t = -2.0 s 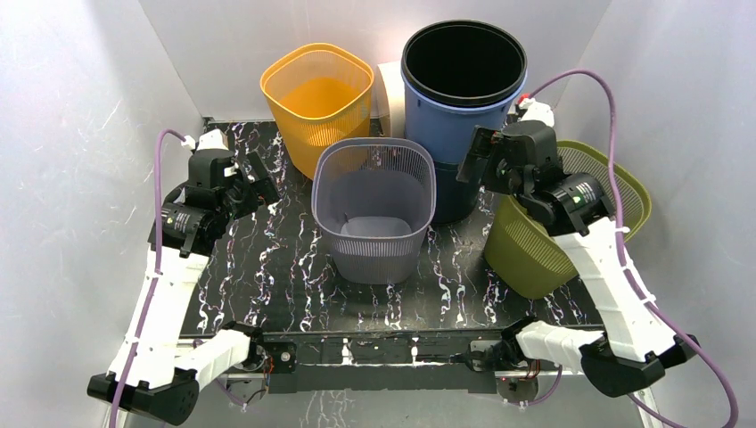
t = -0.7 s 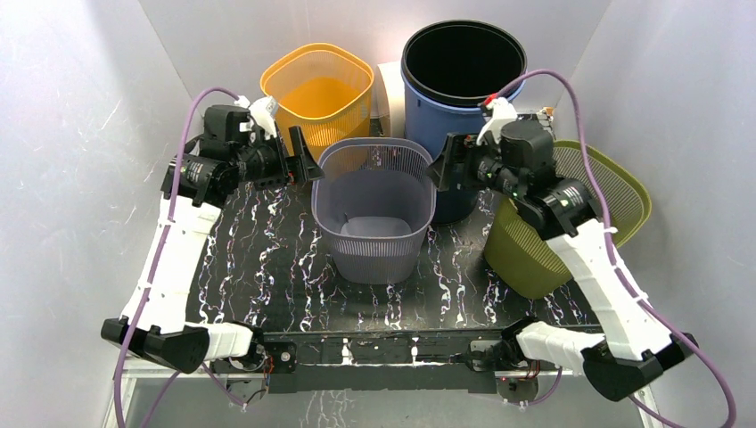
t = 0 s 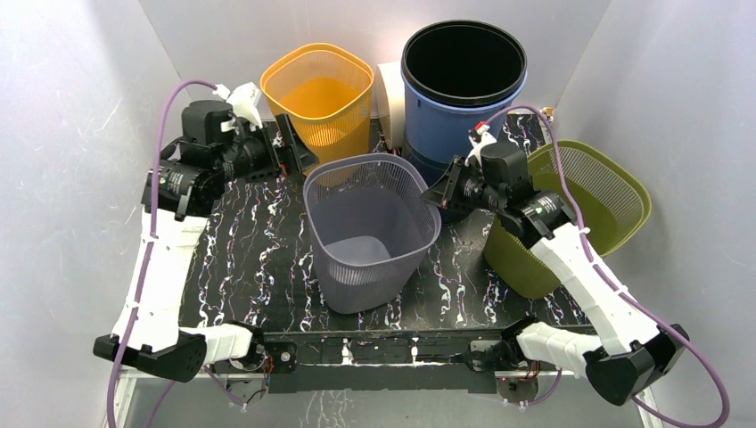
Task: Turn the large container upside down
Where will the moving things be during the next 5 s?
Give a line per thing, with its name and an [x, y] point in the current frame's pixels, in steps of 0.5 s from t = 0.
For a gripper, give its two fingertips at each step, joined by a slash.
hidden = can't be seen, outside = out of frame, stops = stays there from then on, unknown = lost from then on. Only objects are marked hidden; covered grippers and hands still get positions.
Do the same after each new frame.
gray slotted basket: [370, 231] [348, 224] [340, 229] [352, 248] [345, 253] [345, 252] [344, 250] [343, 248] [321, 226] [273, 206] [266, 213]
olive green slotted basket: [565, 216] [565, 216] [565, 216] [565, 216] [565, 216] [565, 216] [564, 216] [564, 216] [559, 219] [548, 231] [547, 232]
robot's left gripper: [285, 165]/[317, 158] [273, 139]/[305, 134] [284, 152]/[315, 145] [281, 177]/[313, 167] [267, 204]/[302, 194] [265, 233]/[299, 224] [268, 237]/[298, 224] [275, 222]/[302, 207] [238, 162]/[271, 145] [224, 150]/[259, 132] [234, 150]/[267, 132]
robot's right gripper: [424, 196]/[424, 196] [421, 215]/[422, 216] [408, 222]/[425, 230] [425, 207]/[454, 214] [421, 206]/[455, 213] [392, 233]/[407, 243] [384, 234]/[390, 241] [381, 239]/[381, 239] [356, 214]/[356, 214] [322, 225]/[322, 225] [323, 230]/[322, 232]

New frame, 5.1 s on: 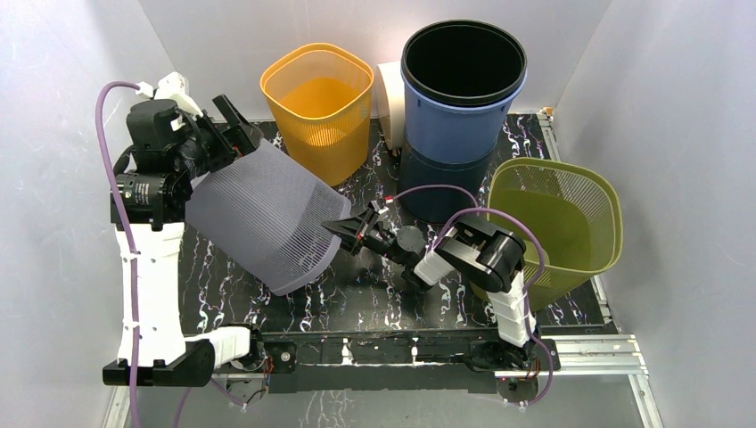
gray slotted basket: [266, 214] [271, 216] [270, 222] [275, 228] [266, 224] [233, 211] [212, 205] [191, 198] [180, 194] stops
robot's left gripper: [229, 150]/[263, 132] [270, 165]/[295, 150] [270, 171]/[296, 156] [268, 171]/[296, 156] [251, 137]/[280, 126] [260, 134]/[290, 120] [312, 192]/[347, 189] [248, 184]/[282, 171] [313, 93]/[350, 97] [340, 113]/[369, 124] [348, 118]/[348, 118]
robot's right gripper: [321, 229]/[321, 229] [333, 247]/[333, 259] [327, 255]/[336, 271] [338, 264]/[361, 275] [278, 252]/[296, 254] [303, 235]/[328, 230] [394, 198]/[426, 197] [414, 193]/[450, 195] [423, 190]/[460, 193] [436, 192]/[473, 198] [438, 192]/[474, 198]

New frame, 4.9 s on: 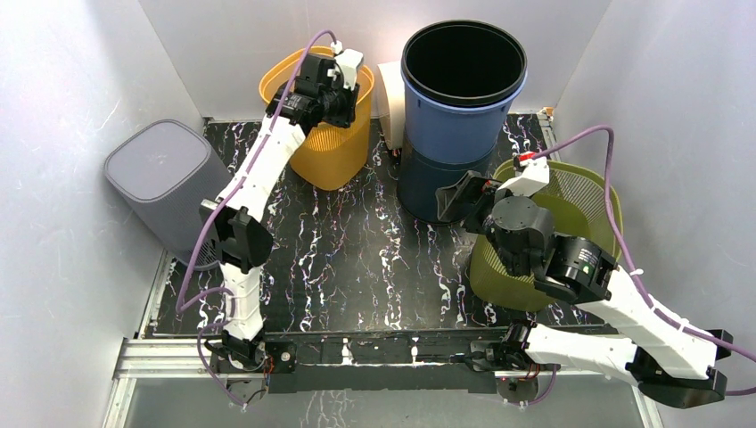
orange slotted basket: [318, 116] [339, 173] [367, 236] [372, 257] [370, 261] [368, 266] [367, 267] [366, 267] [367, 254] [369, 241] [378, 229]
olive green slotted basket: [547, 232] [547, 232] [547, 232] [554, 233] [569, 237] [580, 239] stops
robot's left gripper: [350, 117]/[355, 118] [347, 128]/[347, 128] [349, 179]/[349, 179] [344, 208]/[344, 208] [323, 219]/[344, 215] [310, 206]/[339, 204] [296, 221]/[324, 219] [291, 242]/[319, 238] [296, 242]/[324, 238] [306, 222]/[333, 218] [324, 197]/[349, 194]
robot's right gripper: [439, 191]/[475, 198] [434, 195]/[470, 201] [439, 199]/[477, 203] [412, 221]/[451, 217] [467, 215]/[508, 219] [441, 217]/[479, 220] [437, 256]/[472, 260] [424, 267]/[454, 277] [407, 247]/[432, 260] [409, 220]/[432, 234] [414, 198]/[438, 210]

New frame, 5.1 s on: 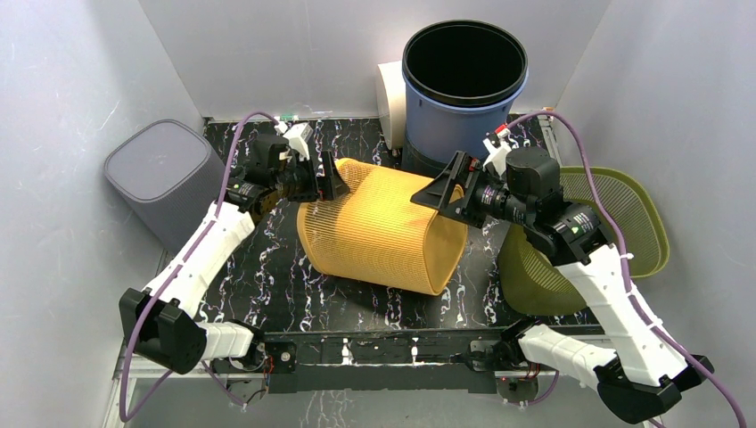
orange slotted basket: [380, 227] [380, 221] [379, 215] [376, 212] [367, 221] [349, 213] [327, 189] [321, 175] [318, 160] [308, 122] [307, 118]
robot's left gripper: [322, 193]/[350, 191] [313, 188]/[343, 188] [293, 184]/[326, 185] [284, 189]/[319, 189] [270, 173]/[305, 169] [272, 137]/[306, 133] [289, 148]/[317, 142] [295, 171]/[323, 165] [341, 197]/[367, 198] [341, 167]/[369, 168] [324, 158]/[351, 155]
robot's right gripper: [411, 199]/[435, 211] [402, 190]/[423, 201] [367, 190]/[384, 196] [343, 159]/[363, 162] [342, 158]/[366, 161] [410, 224]/[436, 218] [376, 227]/[393, 226] [359, 193]/[384, 194] [404, 152]/[441, 149] [455, 77]/[505, 84] [511, 59]/[556, 73]

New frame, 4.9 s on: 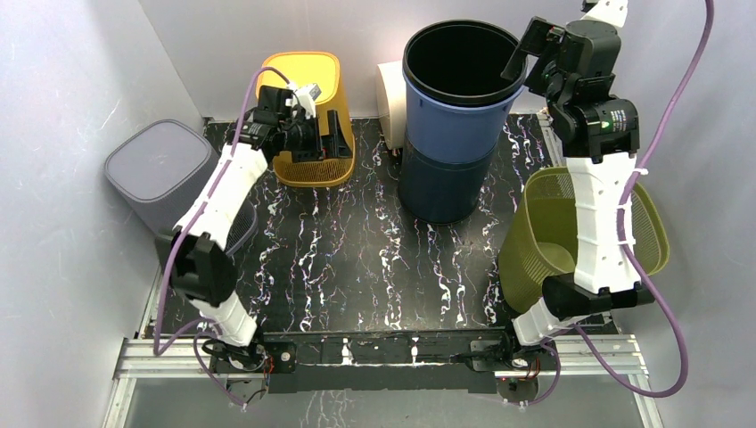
black round bin: [461, 85] [461, 85] [458, 86] [460, 80] [476, 64] [477, 57] [475, 57] [472, 58] [469, 61] stops
robot's left gripper: [326, 158]/[353, 155] [332, 179]/[360, 178] [329, 194]/[357, 192] [330, 187]/[359, 184] [334, 87]/[362, 83] [393, 62]/[408, 50] [403, 61]/[421, 54] [405, 52]/[421, 45] [407, 48]/[411, 47] [402, 53]/[404, 52] [402, 53]/[403, 52]
robot's right gripper: [516, 58]/[559, 73] [517, 61]/[535, 68] [526, 65]/[527, 65] [530, 55]/[530, 55] [560, 24]/[561, 24] [558, 20]/[559, 20] [554, 19]/[555, 19] [550, 21]/[551, 21] [548, 20]/[548, 20] [516, 25]/[547, 38] [523, 37]/[533, 42]

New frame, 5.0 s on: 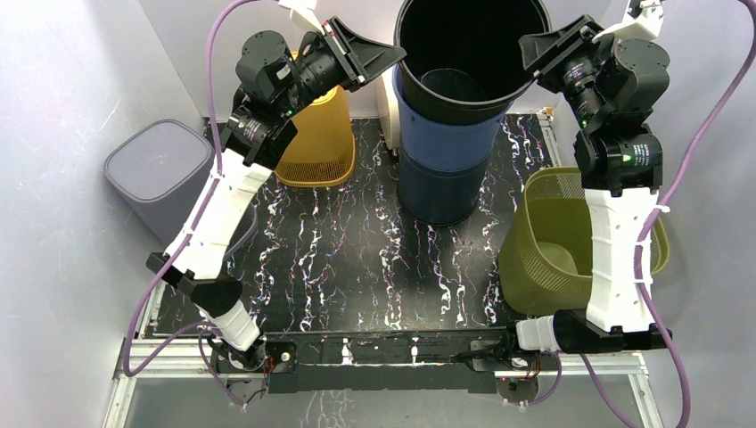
black round bin: [468, 65] [461, 60] [442, 53] [398, 119] [339, 215] [367, 247] [380, 249] [380, 250] [373, 252] [338, 256] [341, 270]
robot's left gripper: [401, 52]/[403, 51] [399, 29]/[400, 29] [371, 52]/[372, 53] [303, 89]/[303, 89] [272, 106]/[272, 106] [269, 123]/[298, 117] [282, 184]/[319, 173] [275, 194]/[302, 174] [290, 191]/[313, 172] [262, 137]/[288, 117] [269, 165]/[296, 146]
robot's right gripper: [523, 39]/[532, 44] outside outside [446, 53]/[447, 52] [373, 164]/[375, 163] [400, 198]/[409, 197] [404, 186]/[430, 172] [344, 298]/[363, 261] [359, 295]/[359, 295] [350, 231]/[351, 231] [378, 241]/[381, 243]

